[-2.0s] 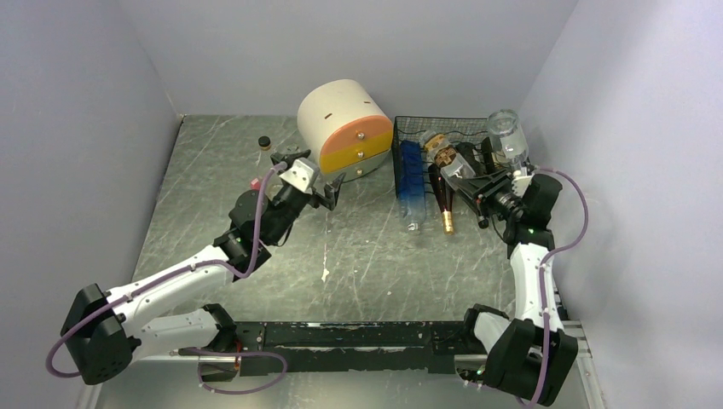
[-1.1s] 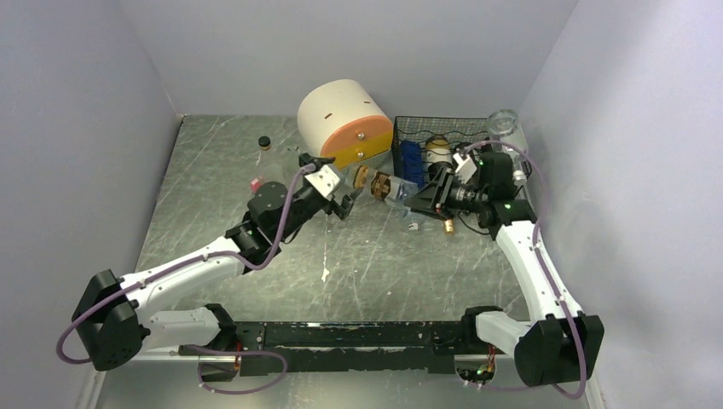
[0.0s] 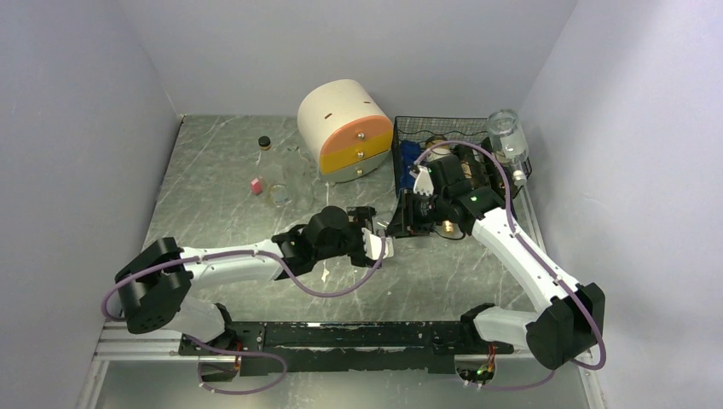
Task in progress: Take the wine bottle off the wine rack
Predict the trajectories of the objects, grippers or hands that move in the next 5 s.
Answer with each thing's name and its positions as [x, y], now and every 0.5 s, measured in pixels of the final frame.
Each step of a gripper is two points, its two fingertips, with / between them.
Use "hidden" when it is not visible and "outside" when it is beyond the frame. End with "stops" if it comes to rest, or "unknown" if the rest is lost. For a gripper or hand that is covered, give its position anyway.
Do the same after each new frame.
clear bottle with black and gold label: [364, 225] [362, 228] [353, 222] [343, 214] [312, 203] [253, 202] [232, 196] [238, 186] stops
robot's left gripper: [377, 214]/[380, 247] [377, 218]/[380, 240] [371, 216]/[377, 240] [348, 193]/[365, 214] [309, 181]/[332, 192] [213, 194]/[239, 187] [212, 175]/[236, 168] [223, 172]/[247, 171] [216, 166]/[250, 162] [199, 159]/[236, 152] [236, 104]/[272, 113]
robot's right gripper: [387, 233]/[395, 234] [384, 235]/[392, 236] [383, 207]/[410, 205] [425, 184]/[459, 185] [428, 189]/[461, 192] [427, 189]/[462, 190] [425, 191]/[459, 192] [424, 191]/[458, 191] [426, 191]/[460, 192] [424, 188]/[458, 189] [421, 186]/[455, 189]

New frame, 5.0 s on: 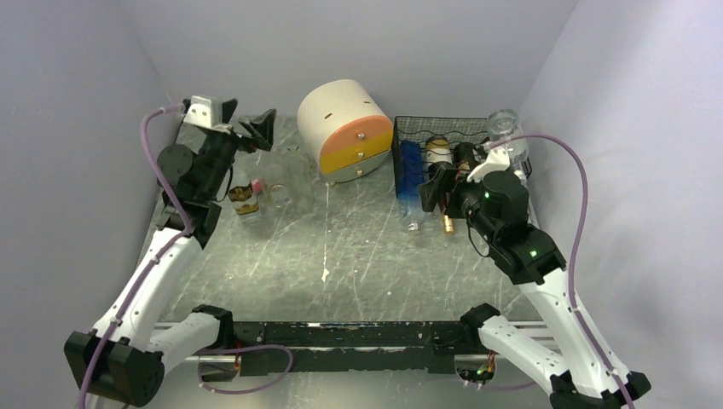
round clear bottle with silver cap: [508, 140] [508, 140] [508, 140] [508, 140] [508, 140] [507, 139] [502, 142] [485, 149] [464, 152] [446, 158] [436, 156]
robot's left gripper: [239, 101]/[275, 111] [283, 133]/[313, 156] [301, 144]/[330, 173] [306, 148]/[335, 177] [307, 148]/[335, 177] [317, 154]/[343, 183] [317, 155]/[343, 184] [320, 157]/[345, 186] [324, 160]/[347, 188] stops
robot's right gripper: [421, 186]/[455, 188] [431, 173]/[467, 179] [493, 151]/[522, 169] [506, 176]/[521, 191] [504, 164]/[516, 176] [503, 164]/[509, 169] [496, 165]/[499, 172] [486, 173]/[486, 180] [485, 169]/[484, 175] [473, 171]/[472, 178] [455, 168]/[457, 174]

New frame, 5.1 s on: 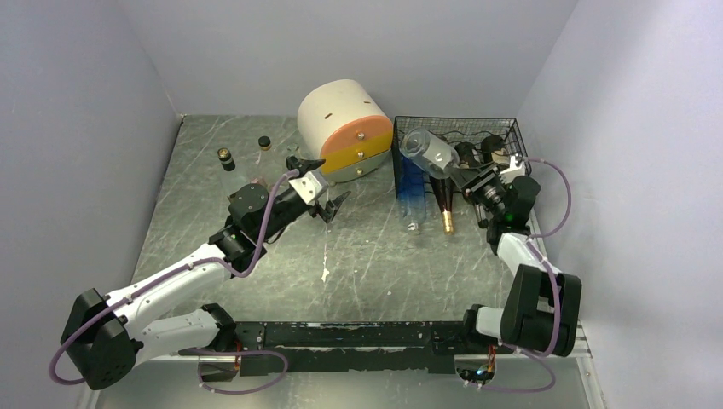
round clear bottle with silver cap: [433, 156] [426, 156] [422, 151] [420, 146] [418, 146] [415, 146] [415, 146] [416, 144] [424, 135] [425, 138] [409, 165]
robot's right gripper: [449, 170]/[453, 176] [428, 188]/[432, 191] [420, 188]/[423, 191] [416, 179]/[422, 187] [415, 173]/[423, 184] [414, 168]/[421, 179] [407, 168]/[411, 176] [410, 166]/[410, 173] [421, 157]/[420, 163] [423, 161]/[422, 167] [416, 185]/[417, 192]

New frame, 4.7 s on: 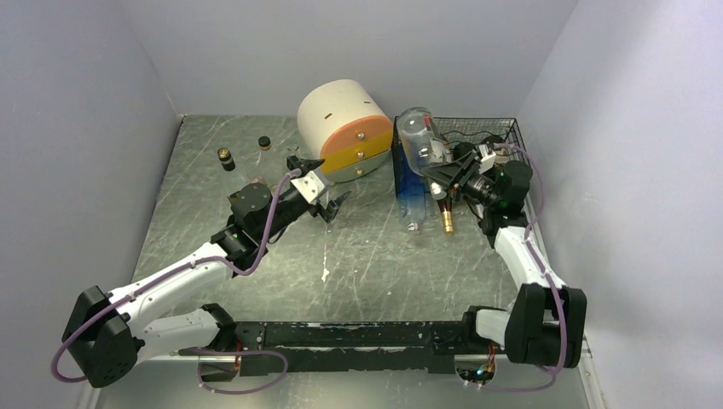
round clear bottle with silver cap: [423, 146] [397, 182] [359, 220] [352, 229] [345, 233] [342, 232] [328, 232] [297, 211] [276, 204] stops
robot's left gripper: [326, 161]/[350, 191] [331, 165]/[354, 195] [360, 201]/[368, 240] [365, 232]/[361, 267] [371, 230]/[368, 265] [368, 233]/[368, 247] [358, 223]/[360, 234] [303, 179]/[313, 185] [272, 167]/[284, 169] [270, 170]/[281, 171] [257, 155]/[284, 156]
robot's right gripper: [422, 169]/[422, 176] [402, 203]/[403, 211] [367, 244]/[372, 250] [360, 250]/[365, 255] [357, 242]/[366, 248] [356, 239]/[365, 244] [398, 169]/[418, 175] [396, 180]/[416, 190] [394, 177]/[413, 187] [395, 176]/[414, 185] [399, 183]/[422, 191]

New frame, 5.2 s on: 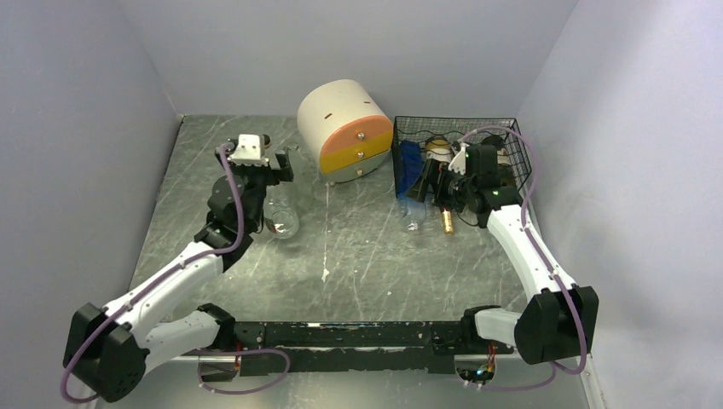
square blue bottle: [412, 184] [412, 184] [412, 184] [412, 184] [413, 192] [415, 215] [414, 238] [400, 249] [383, 254] [378, 259] [361, 236]
robot's left gripper: [247, 144]/[285, 146] [265, 137]/[301, 148] [314, 155]/[344, 179] [317, 156]/[347, 182] [319, 158]/[348, 185] [324, 161]/[352, 189] [342, 173]/[363, 206] [373, 214]/[379, 254] [390, 249]/[387, 287] [386, 250]/[386, 272] [376, 233]/[380, 257]
robot's right gripper: [407, 194]/[433, 202] [403, 224]/[432, 228] [402, 210]/[430, 213] [399, 197]/[423, 201] [403, 204]/[422, 207] [410, 227]/[428, 232] [412, 249]/[431, 255] [405, 259]/[423, 261] [386, 261]/[402, 260] [381, 264]/[398, 262] [379, 224]/[406, 218]

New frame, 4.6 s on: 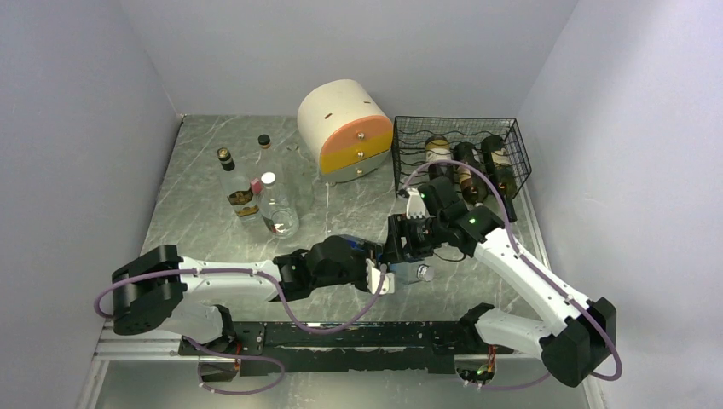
square blue bottle: [377, 260] [354, 228] [327, 193] [323, 197] [319, 201] stops
robot's left gripper: [386, 246]/[387, 270] [369, 226]/[376, 249] [324, 177]/[340, 192] [321, 185]/[336, 199] [316, 185]/[332, 198] [302, 165]/[330, 185] [284, 151]/[316, 173] [295, 152]/[326, 179] [298, 153]/[331, 178] stops
robot's right gripper: [382, 261]/[399, 258] [382, 208]/[412, 203] [388, 180]/[420, 178] [389, 181]/[421, 179] [389, 184]/[422, 182] [389, 186]/[422, 184] [408, 186]/[441, 190] [440, 205]/[465, 220] [429, 206]/[448, 218] [430, 210]/[440, 216] [433, 217]/[439, 221]

